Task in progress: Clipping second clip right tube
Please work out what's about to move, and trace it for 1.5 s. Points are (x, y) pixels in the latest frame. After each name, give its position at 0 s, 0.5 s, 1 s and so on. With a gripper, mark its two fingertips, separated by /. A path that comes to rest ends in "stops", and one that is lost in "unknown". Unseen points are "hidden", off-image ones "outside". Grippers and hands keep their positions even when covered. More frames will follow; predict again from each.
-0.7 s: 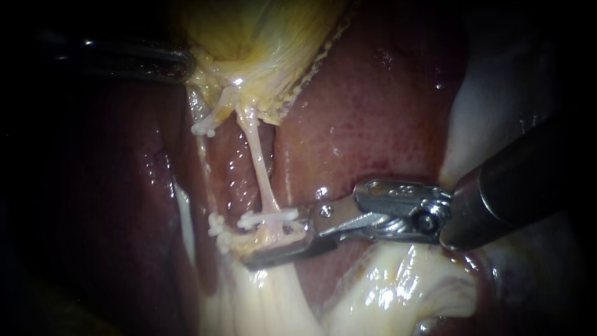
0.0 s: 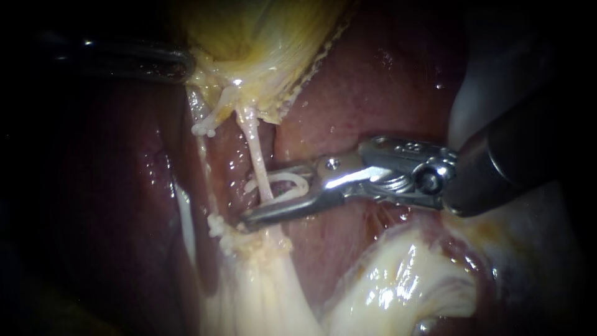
white surgical clip: (277, 192) (263, 201) (257, 213) (253, 217)
pale pink tissue tube: (260, 175) (254, 175) (250, 175) (248, 175)
right gripper: (240, 225)/(248, 181) (226, 235)/(231, 188) (218, 242)/(222, 211) (212, 237)/(215, 222)

